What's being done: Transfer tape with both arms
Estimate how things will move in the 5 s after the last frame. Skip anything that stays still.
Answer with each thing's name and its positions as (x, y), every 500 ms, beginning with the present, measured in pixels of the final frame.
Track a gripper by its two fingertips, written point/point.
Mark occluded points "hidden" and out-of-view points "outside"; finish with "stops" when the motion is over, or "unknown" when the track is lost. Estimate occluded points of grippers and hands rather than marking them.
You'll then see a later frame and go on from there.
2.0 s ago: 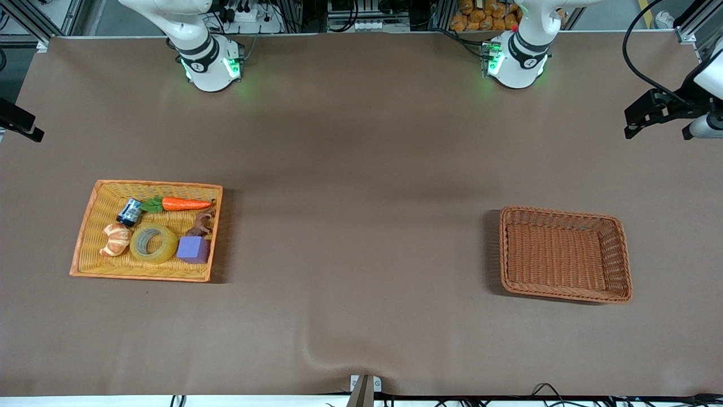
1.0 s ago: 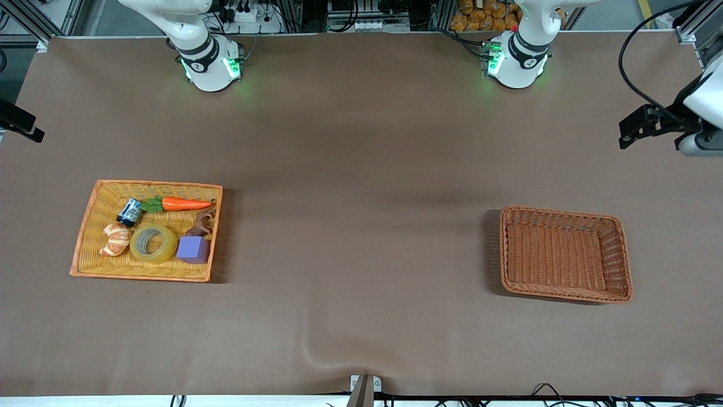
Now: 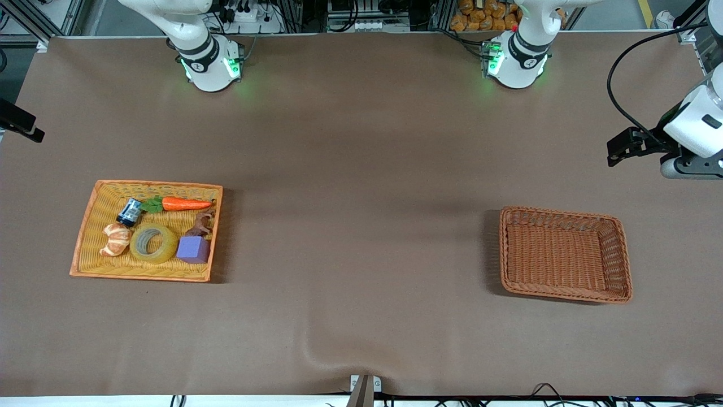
robot's left gripper: (611, 163)/(660, 164) (618, 158)/(668, 159) (627, 151)/(679, 151) (627, 151)/(678, 151) (624, 150)/(675, 151) (624, 151)/(675, 151) (622, 151)/(672, 152) (617, 155)/(667, 156) (601, 160)/(650, 162) (590, 169)/(637, 171) (583, 174)/(630, 177)
robot's right gripper: outside/(41, 138) outside/(41, 138) outside/(41, 138) outside/(43, 140) outside/(44, 141) outside/(45, 141) (54, 171)/(96, 172) (108, 201)/(145, 199) (122, 233)/(154, 234) (138, 250)/(168, 251) (146, 240)/(175, 241)

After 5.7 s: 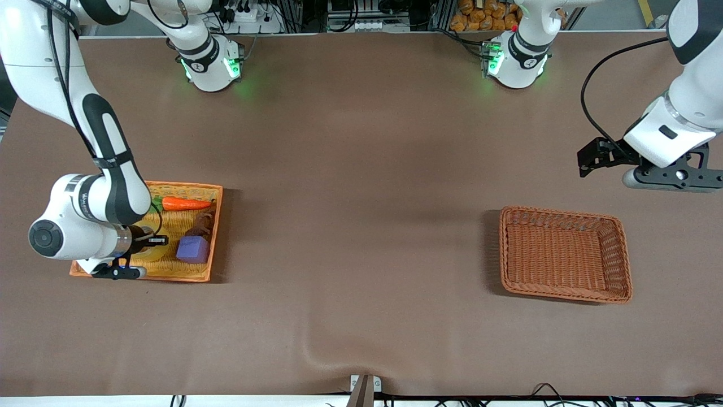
yellow tape roll: (148, 242) (176, 237) (204, 233) (259, 225) (307, 223) (343, 221) (357, 220) (371, 229) (385, 243) (398, 256) (398, 256)
robot's left gripper: (583, 173)/(630, 177) (577, 172)/(624, 176) (580, 172)/(628, 176) (579, 172)/(627, 176) (579, 172)/(627, 176) (580, 173)/(628, 177) (583, 174)/(631, 177) (583, 174)/(631, 177) (548, 184)/(593, 188) (421, 216)/(456, 217) (404, 252)/(435, 248)
robot's right gripper: (157, 240)/(164, 240) (145, 237)/(152, 237) (212, 225)/(221, 225) (272, 217)/(280, 219) (318, 221)/(325, 224) (353, 226)/(358, 231) (364, 227)/(368, 232) (370, 229)/(374, 235) (366, 227)/(375, 243) (344, 230)/(357, 258) (285, 219)/(307, 242)

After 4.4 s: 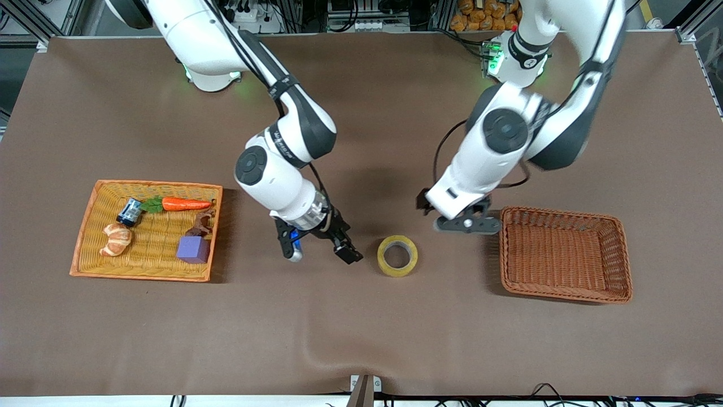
yellow tape roll: (398, 256) (398, 256) (398, 256) (417, 258) (453, 263) (509, 258) (546, 249) (566, 242) (559, 246) stops
robot's left gripper: (428, 211)/(464, 213) (404, 251)/(435, 247) (397, 254)/(423, 249) (403, 254)/(412, 253) (426, 267)/(434, 265) (527, 259)/(536, 258) (579, 239)/(588, 239) (578, 245)/(586, 244) (573, 259)/(603, 258) (603, 238)/(646, 239) (612, 208)/(660, 209)
robot's right gripper: (348, 230)/(360, 257) (294, 219)/(315, 243) (242, 217)/(269, 235) (209, 218)/(240, 230) (180, 221)/(211, 228) (154, 223)/(186, 225) (130, 217)/(164, 216) (117, 212)/(153, 210) (102, 204)/(141, 202) (74, 198)/(116, 197) (38, 164)/(86, 163)

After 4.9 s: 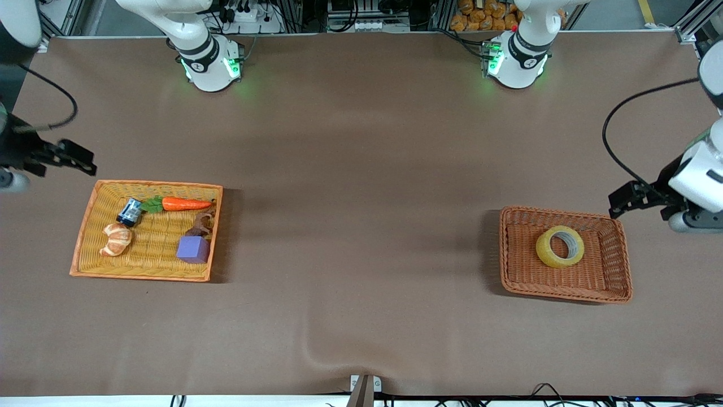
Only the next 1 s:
robot's left gripper: (613, 215)/(661, 216) (620, 163)/(671, 164) (609, 153)/(656, 154)
robot's right gripper: (47, 173)/(94, 172) (28, 141)/(78, 141) (21, 134)/(71, 133)

